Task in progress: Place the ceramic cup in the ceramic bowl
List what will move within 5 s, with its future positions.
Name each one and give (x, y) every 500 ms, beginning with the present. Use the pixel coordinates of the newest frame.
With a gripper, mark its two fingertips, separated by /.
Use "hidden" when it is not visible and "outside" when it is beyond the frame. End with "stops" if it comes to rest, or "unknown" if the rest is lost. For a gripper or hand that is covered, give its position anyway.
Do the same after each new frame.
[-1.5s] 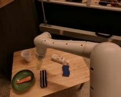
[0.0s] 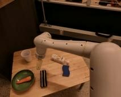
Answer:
robot's right gripper: (40, 57)/(39, 69) (40, 57)/(39, 69) (40, 56)/(38, 68) (43, 52)/(36, 62) (46, 47)/(35, 54) (44, 46)/(33, 51) (41, 46)/(30, 49) (38, 46)/(26, 48) (37, 47)/(25, 49) (38, 49)/(26, 52) (38, 52)/(27, 54)

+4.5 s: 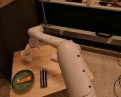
white cup: (26, 55) (26, 55) (27, 55) (28, 55) (26, 56) (24, 60) (21, 68) (20, 71) (20, 72) (20, 73) (20, 74)
robot's right gripper: (38, 49)/(26, 52) (38, 52)/(27, 54) (35, 54)/(29, 55) (31, 54)/(30, 54) (31, 53)/(30, 53) (28, 58)/(28, 58) (24, 66)/(23, 67) (24, 67)/(23, 68) (23, 68)/(23, 68) (23, 69)/(23, 70) (23, 70)/(23, 70)

